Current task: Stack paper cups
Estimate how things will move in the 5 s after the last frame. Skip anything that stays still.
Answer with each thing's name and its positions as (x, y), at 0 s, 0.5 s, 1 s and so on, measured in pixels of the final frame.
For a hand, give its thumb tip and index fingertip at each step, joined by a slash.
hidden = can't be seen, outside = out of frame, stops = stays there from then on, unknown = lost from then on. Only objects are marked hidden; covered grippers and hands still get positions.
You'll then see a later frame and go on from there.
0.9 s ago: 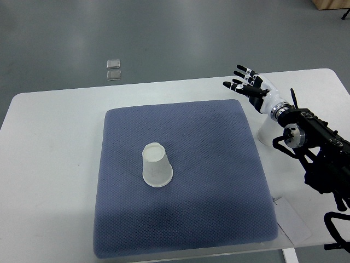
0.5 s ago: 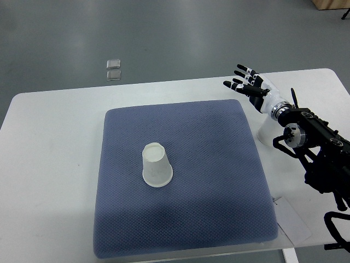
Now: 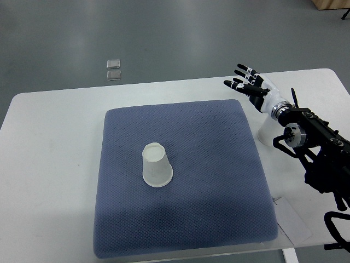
white paper cup: (273, 128) (273, 128) (273, 128) (273, 128) (273, 128) (273, 128) (273, 128) (273, 128) (274, 126) (253, 83) (185, 93)
five-fingered robot hand: (224, 82)/(238, 65) (224, 81)/(238, 65) (226, 80)/(237, 59) (230, 76)/(235, 46) (238, 80)/(235, 43) (262, 110)/(245, 79) (278, 129)/(253, 101) (281, 131)/(259, 108) (281, 128)/(265, 112) (260, 84)/(247, 70) (196, 93)/(174, 79)

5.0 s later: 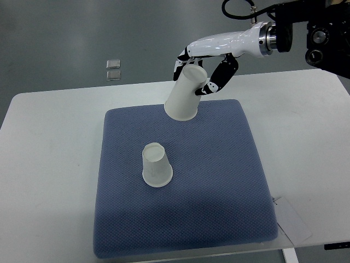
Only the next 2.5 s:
white paper cup: (185, 93) (157, 124) (153, 132) (151, 138) (156, 162) (156, 163)
five-fingered robot hand: (196, 93)/(174, 79) (168, 123)/(144, 113) (163, 131)/(139, 122) (162, 137)/(137, 128) (167, 144)/(134, 135) (186, 111)/(154, 84)

